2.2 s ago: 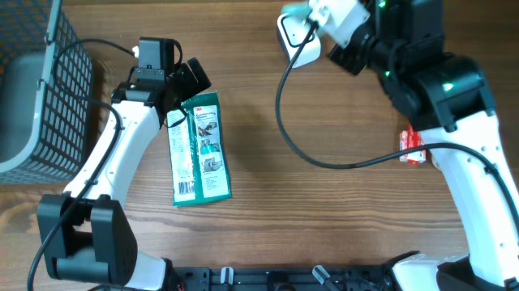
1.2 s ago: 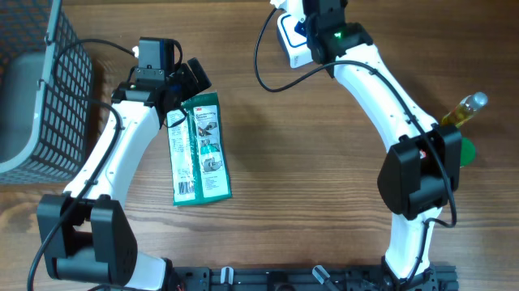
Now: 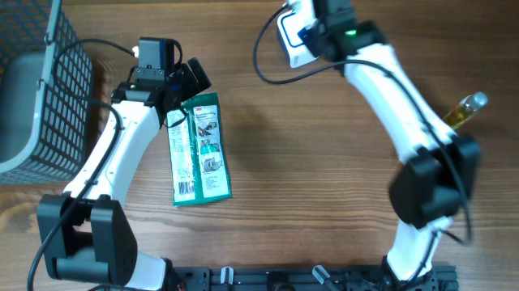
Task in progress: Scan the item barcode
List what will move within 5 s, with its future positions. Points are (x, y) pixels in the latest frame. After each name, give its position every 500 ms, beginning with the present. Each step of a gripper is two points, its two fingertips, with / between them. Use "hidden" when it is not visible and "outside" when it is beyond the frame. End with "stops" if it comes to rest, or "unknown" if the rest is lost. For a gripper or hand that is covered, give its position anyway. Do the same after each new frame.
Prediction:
small light teal packet: hidden (344, 126) (355, 145) (364, 144) (368, 140) (372, 136) (375, 133) (381, 145) (388, 162) (390, 161) (393, 160)
robot's right gripper: (322, 22)/(323, 21) (352, 120)/(354, 119) (358, 130)/(378, 118) (335, 113)/(344, 113) (358, 150)/(366, 151) (337, 119)/(346, 119) (344, 97)/(361, 95) (369, 124)/(381, 124) (371, 130)/(386, 132) (349, 154)/(353, 155) (357, 141)/(365, 142)

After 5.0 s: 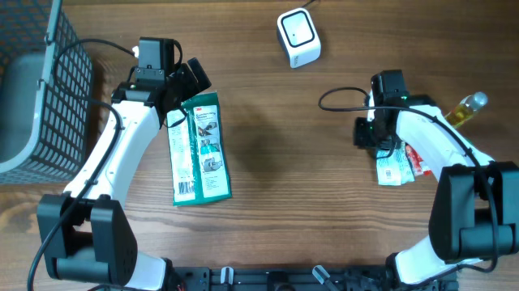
green 3M package: (199, 150) (199, 150) (199, 150) (199, 150) (199, 150) (199, 150) (199, 150) (199, 150) (199, 150) (211, 150) (247, 162)
robot's left gripper: (169, 93)/(202, 74) (169, 93)/(202, 74) (169, 93)/(202, 74) (169, 93)/(202, 74) (169, 93)/(202, 74) (169, 93)/(202, 74) (169, 99)/(201, 79) (155, 121)/(164, 115) (163, 143)/(163, 143) (185, 149)/(186, 148) (222, 155)/(223, 155)
robot's right gripper: (357, 141)/(365, 142) (281, 129)/(288, 130) (223, 154)/(231, 150) (228, 149)/(238, 145) (232, 146)/(246, 144) (243, 149)/(255, 148) (246, 147)/(260, 146) (248, 145)/(262, 145) (253, 140)/(268, 140) (279, 127)/(294, 130) (304, 130)/(319, 135)

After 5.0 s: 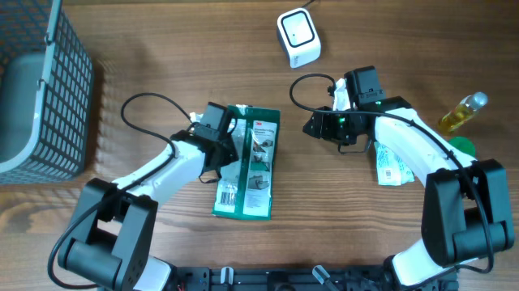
green 3M package: (247, 162) (232, 165) (242, 160) (242, 160) (242, 160) (256, 154) (265, 150) (273, 146) (275, 145) stops
robot's left gripper: (222, 155)/(223, 155) (201, 170)/(201, 170) (217, 155)/(217, 155) (208, 159)/(208, 159) (215, 178)/(215, 178) (231, 174)/(231, 174) (238, 167)/(238, 167) (243, 157)/(246, 157) (237, 157)/(241, 156) (248, 153)/(251, 153) (251, 153)/(254, 152)
robot's right gripper: (304, 130)/(319, 135) (302, 133)/(318, 138) (302, 135)/(320, 140) (303, 141)/(321, 146) (303, 141)/(321, 146) (304, 144)/(321, 148) (297, 149)/(315, 151) (293, 149)/(311, 148) (293, 149)/(312, 145) (293, 149)/(312, 145) (290, 156)/(307, 152)

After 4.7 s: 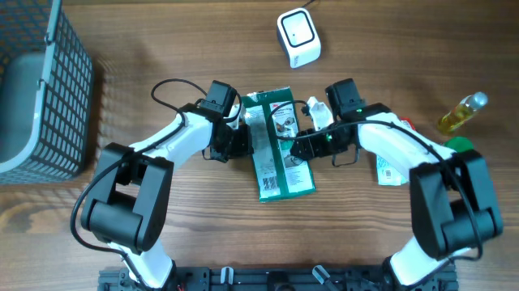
green 3M package: (277, 145) (280, 145) (273, 147) (272, 146) (267, 146) (265, 146) (266, 132) (271, 68) (273, 110) (273, 124) (272, 124)
robot's left gripper: (248, 153)/(252, 152) (252, 153)/(255, 153) (251, 153)/(255, 153) (251, 153)/(255, 153) (249, 152)/(251, 151) (211, 135)/(213, 135) (203, 143)/(208, 141) (175, 142)/(210, 133) stops
robot's right gripper: (292, 153)/(310, 150) (288, 157)/(304, 154) (272, 158)/(281, 159) (269, 160)/(275, 161) (268, 165)/(270, 165) (266, 165)/(270, 165) (272, 165)/(272, 165) (282, 95)/(282, 94) (293, 11)/(293, 10) (294, 68)/(295, 66) (295, 100)/(296, 100)

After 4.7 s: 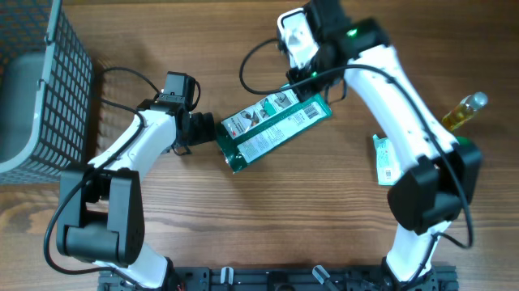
green 3M package: (273, 124) (272, 125) (265, 135) (252, 158) (239, 181) (236, 186) stops
robot's left gripper: (175, 143)/(210, 133) (175, 142)/(210, 133) (175, 143)/(210, 133) (175, 143)/(210, 133) (175, 143)/(210, 133) (175, 143)/(210, 133) (175, 143)/(210, 133) (174, 116)/(208, 106) (213, 111)/(233, 90) (202, 136)/(217, 111) (197, 157)/(197, 157)
robot's right gripper: (295, 92)/(295, 92) (299, 105)/(299, 105) (295, 149)/(295, 149) (254, 212)/(254, 212) (254, 152)/(256, 152) (262, 136)/(264, 136) (261, 140)/(268, 135) (266, 147)/(280, 138) (262, 152)/(286, 136) (258, 145)/(282, 129) (254, 154)/(275, 141)

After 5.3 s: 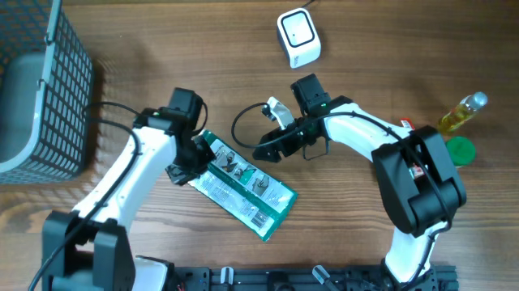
green 3M package: (236, 186) (238, 184) (242, 177) (245, 170) (248, 164) (248, 163) (247, 165) (246, 168) (244, 171) (245, 169) (247, 166)
robot's left gripper: (202, 174)/(202, 174) (205, 195)/(205, 195) (217, 163)/(220, 160) (214, 165)/(216, 164) (221, 160)/(222, 159) (215, 169)/(216, 168) (218, 166)/(220, 165) (218, 166)/(220, 165) (218, 166)/(221, 164) (219, 165)/(220, 164) (184, 126)/(191, 122)
robot's right gripper: (255, 156)/(270, 147) (256, 158)/(270, 151) (258, 163)/(273, 157) (256, 159)/(274, 155) (255, 159)/(274, 155) (255, 159)/(274, 155) (254, 160)/(270, 157) (254, 171)/(264, 172) (241, 176)/(249, 176) (245, 175)/(247, 175) (247, 173)/(248, 173)

